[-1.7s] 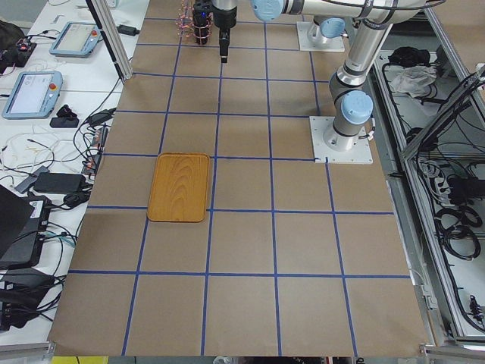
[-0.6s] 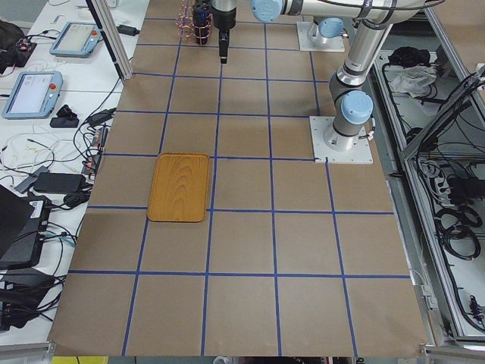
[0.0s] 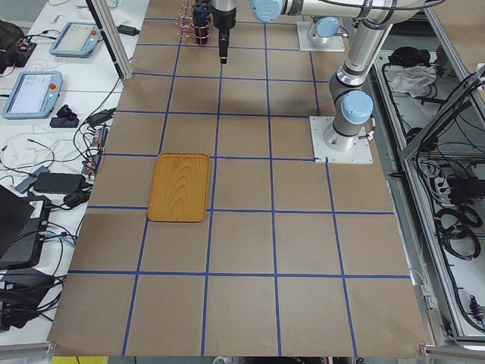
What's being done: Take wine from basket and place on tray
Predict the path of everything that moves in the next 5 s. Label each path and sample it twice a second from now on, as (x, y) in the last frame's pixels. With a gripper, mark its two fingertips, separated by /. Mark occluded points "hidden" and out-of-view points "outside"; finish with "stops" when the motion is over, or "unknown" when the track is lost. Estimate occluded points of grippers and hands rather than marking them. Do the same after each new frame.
robot's left gripper: (224, 63)/(225, 48) (224, 63)/(225, 48) (224, 64)/(225, 48) (224, 64)/(225, 48) (224, 64)/(225, 48) (224, 64)/(225, 49) (224, 64)/(225, 49) (223, 64)/(224, 49) (222, 69)/(222, 53) (221, 79)/(219, 63) (221, 88)/(218, 70)
robot's right gripper: outside outside outside outside outside outside outside outside (234, 6)/(235, 2) (230, 28)/(231, 24) (230, 43)/(231, 39)

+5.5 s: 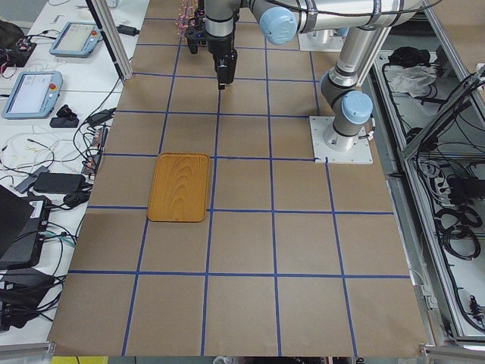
robot's left gripper: (222, 89)/(218, 72) (222, 90)/(218, 73) (222, 90)/(218, 73) (222, 90)/(218, 73) (223, 91)/(219, 74) (223, 90)/(219, 74) (221, 89)/(218, 72) (214, 70)/(214, 54) (218, 55)/(220, 40) (227, 49)/(229, 34) (230, 49)/(232, 35)
robot's right gripper: (231, 49)/(232, 45) (232, 51)/(233, 47) (236, 54)/(237, 50) (237, 55)/(238, 51) (237, 56)/(238, 51) (236, 56)/(237, 46) (235, 35)/(236, 23) (232, 6)/outside outside outside outside

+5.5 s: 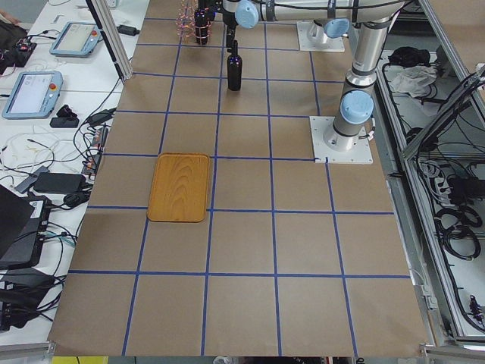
dark wine bottle: (235, 69) (234, 69) (234, 69) (233, 68) (223, 71) (209, 86) (192, 113) (184, 138) (179, 161) (178, 165) (177, 169)
robot's left gripper: (230, 52)/(232, 38) (230, 56)/(232, 44) (231, 56)/(233, 48) (231, 54)/(232, 49) (225, 51)/(226, 47) (205, 66)/(207, 61) (188, 94)/(190, 88) (177, 124)/(179, 118) (173, 146)/(175, 139) (171, 155)/(173, 147) (169, 159)/(171, 152)

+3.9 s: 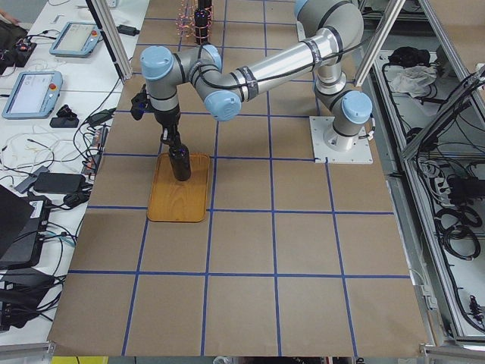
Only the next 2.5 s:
dark wine bottle: (179, 160) (178, 164) (177, 168) (176, 172) stops
robot's left gripper: (174, 145)/(175, 138) (171, 154)/(173, 146) (170, 159)/(171, 152) (169, 160)/(171, 152) (176, 147)/(180, 128) (198, 99)/(200, 80)

